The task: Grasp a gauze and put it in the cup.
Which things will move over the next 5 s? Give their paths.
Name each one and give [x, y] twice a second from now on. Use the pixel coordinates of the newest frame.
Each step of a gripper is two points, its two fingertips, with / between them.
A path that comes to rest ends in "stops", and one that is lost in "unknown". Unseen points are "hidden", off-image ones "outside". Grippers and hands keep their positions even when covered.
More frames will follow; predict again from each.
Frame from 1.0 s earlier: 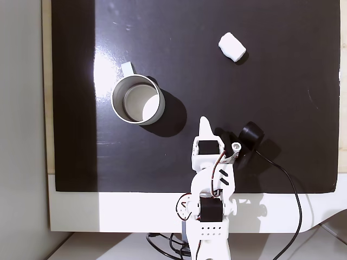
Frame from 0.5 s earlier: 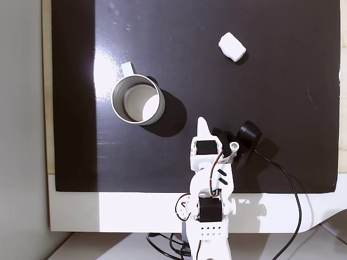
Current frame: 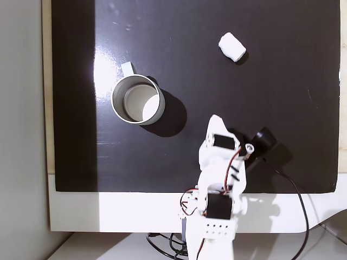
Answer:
white gauze roll: [232, 47] [232, 47] [232, 47] [232, 47] [230, 48] [228, 49] [227, 52] [208, 38] [159, 70] [152, 75] [144, 80]
gripper: [216, 115]/[216, 115] [224, 78]/[230, 72] [228, 67]/[246, 51] [228, 56]/[246, 40] [228, 60]/[245, 45] [228, 58]/[234, 53] [229, 57]/[232, 54] [211, 45]/[215, 41] [169, 72]/[171, 67] [139, 98]/[139, 93] [140, 104]/[140, 93]

